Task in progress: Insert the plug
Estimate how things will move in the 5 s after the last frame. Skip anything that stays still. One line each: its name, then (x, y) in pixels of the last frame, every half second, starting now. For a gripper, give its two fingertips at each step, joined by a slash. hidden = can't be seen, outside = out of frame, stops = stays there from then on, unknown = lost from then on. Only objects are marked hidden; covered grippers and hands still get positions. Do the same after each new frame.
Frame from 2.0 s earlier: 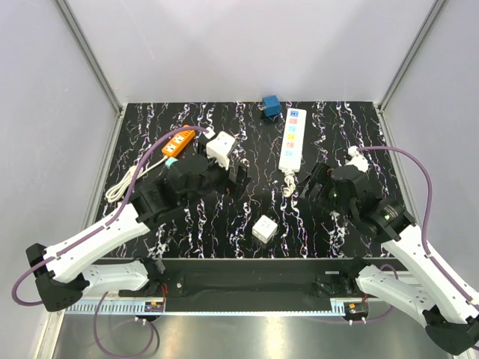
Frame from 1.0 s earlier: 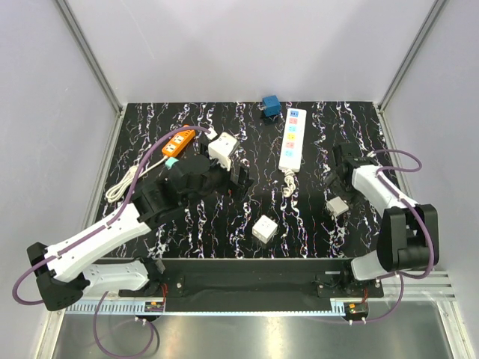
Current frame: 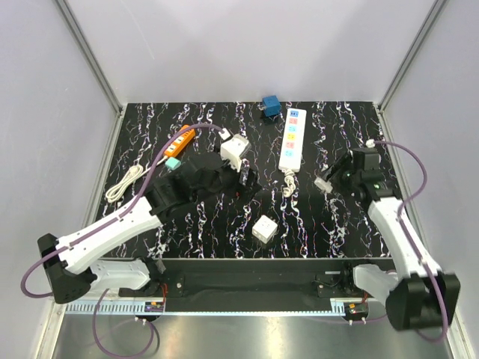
small white charger plug: (324, 184) (313, 170) (316, 169) (319, 168) (315, 176) (296, 195) (292, 204) (295, 198) (294, 185) stops
robot's left gripper: (239, 170)/(261, 186) (250, 160)/(267, 171) (284, 168)/(302, 182) (310, 173)/(325, 184) (314, 180)/(321, 185) (287, 198)/(291, 204) (289, 206)/(290, 211) (291, 196)/(292, 199) (293, 186)/(293, 188) (293, 189)/(292, 191) (294, 190)/(292, 192)
robot's right gripper: (321, 175)/(332, 185) (310, 163)/(317, 172) (313, 161)/(316, 172) (315, 166)/(316, 177) (314, 170)/(318, 185) (305, 192)/(314, 191) (302, 190)/(310, 185) (299, 187)/(304, 181) (299, 187)/(299, 182) stops

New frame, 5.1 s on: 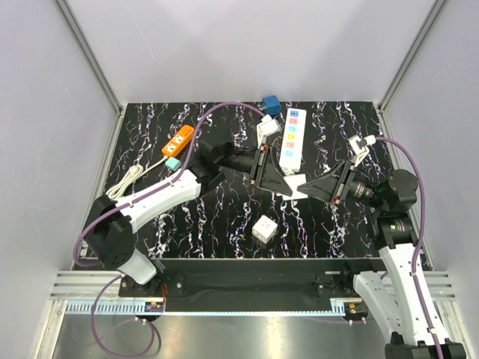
small white charger plug: (295, 187) (295, 188) (298, 188) (314, 177) (327, 181) (331, 179) (335, 170) (326, 157) (311, 153) (308, 153) (307, 152)
robot's left gripper: (294, 191)/(293, 192) (294, 193)/(294, 195) (285, 183)/(290, 187) (265, 145)/(279, 144) (266, 157)/(277, 155) (283, 167)/(289, 165) (310, 189)/(317, 188) (234, 142)/(257, 140) (213, 161)/(238, 165) stops
robot's right gripper: (298, 186)/(298, 185) (296, 184)/(297, 184) (296, 182)/(297, 182) (316, 172)/(322, 177) (328, 174)/(335, 179) (333, 172)/(340, 177) (342, 162)/(349, 169) (328, 149)/(334, 156) (313, 147)/(317, 154) stops

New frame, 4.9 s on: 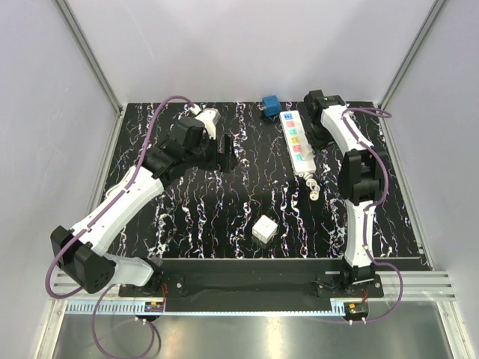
small white charger plug: (307, 152) (305, 151) (305, 151) (302, 152) (298, 150) (296, 148) (291, 149) hidden hidden (294, 148) (292, 150)
white power strip with colored sockets: (298, 143) (298, 143) (298, 143) (294, 144) (288, 141) (283, 141) (277, 141) stops
robot's left gripper: (213, 159)/(237, 162) (213, 159)/(237, 162) (212, 158)/(237, 162) (212, 158)/(237, 162) (203, 155)/(229, 158) (177, 148)/(205, 145) stops
robot's right gripper: (313, 147)/(317, 154) (312, 146)/(315, 152) (312, 148)/(315, 154) (310, 147)/(313, 154) (304, 144)/(308, 150) (301, 142)/(305, 148) (292, 141)/(301, 151) (288, 142)/(298, 153) (289, 141)/(298, 151) (290, 145)/(296, 151) (287, 146)/(292, 152)

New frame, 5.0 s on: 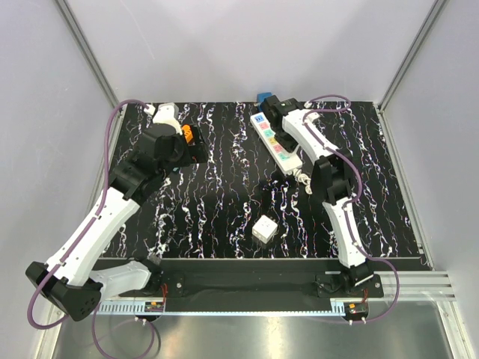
robot's left gripper: (179, 150)/(207, 146) (178, 149)/(205, 146) (171, 147)/(199, 142) (171, 147)/(199, 142) (171, 147)/(198, 142) (170, 147)/(198, 142) (170, 147)/(198, 142) (178, 148)/(205, 145) (207, 167)/(233, 172) (250, 221)/(269, 238) (253, 225)/(268, 238)
robot's right gripper: (288, 146)/(293, 151) (283, 148)/(288, 153) (281, 151)/(287, 157) (283, 153)/(289, 159) (286, 152)/(292, 157) (286, 153)/(293, 157) (288, 153)/(294, 157) (293, 152)/(305, 159) (295, 153)/(319, 164) (316, 170)/(341, 184) (319, 171)/(344, 185)

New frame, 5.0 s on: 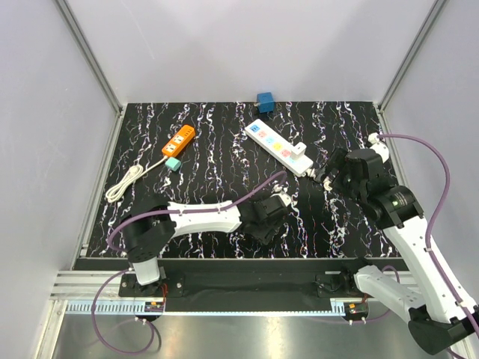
white cube adapter: hidden (268, 252) (264, 253) (264, 214) (265, 223) (259, 230) (265, 223) (271, 220) (278, 221) (279, 216) (277, 199)
robot's left gripper: (255, 226)/(267, 235) (263, 252)/(261, 270) (263, 257)/(257, 274) (257, 219)/(262, 229) (263, 218)/(256, 236) (260, 224)/(247, 242) (269, 216)/(255, 234) (277, 212)/(261, 230) (284, 213)/(268, 231) (292, 204)/(272, 230) (276, 177)/(274, 212)
robot's right gripper: (319, 172)/(343, 185) (310, 187)/(330, 188) (297, 200)/(311, 192) (290, 194)/(306, 193) (285, 211)/(292, 207) (288, 224)/(283, 217) (288, 219)/(279, 216) (288, 216)/(278, 215) (294, 219)/(280, 216) (294, 219)/(283, 217) (283, 189)/(276, 190)

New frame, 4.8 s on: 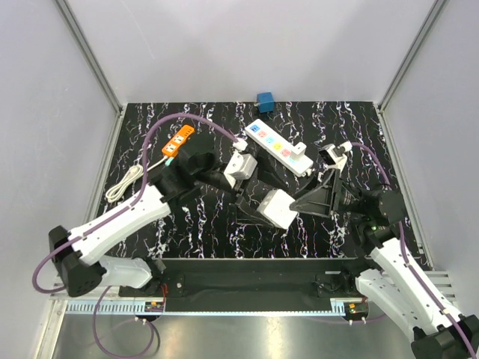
white cube adapter: (278, 209) (273, 181) (272, 166) (275, 164) (282, 169) (280, 167) (273, 155) (271, 139) (272, 127) (275, 124) (280, 130)
robot's left gripper: (288, 190)/(276, 223) (262, 167)/(269, 200) (265, 157)/(277, 183) (270, 159)/(281, 179) (279, 166)/(286, 185) (280, 166)/(283, 179) (277, 157)/(271, 167) (272, 137)/(265, 145) (278, 128)/(271, 133) (283, 126)/(277, 130) (287, 128)/(280, 133)
robot's right gripper: (289, 204)/(280, 203) (280, 176)/(275, 178) (281, 162)/(280, 168) (281, 163)/(281, 170) (287, 171)/(288, 178) (297, 192)/(302, 187) (293, 171)/(297, 160) (298, 142)/(302, 128) (286, 132)/(294, 117) (279, 123)/(285, 114) (283, 127)/(288, 118)

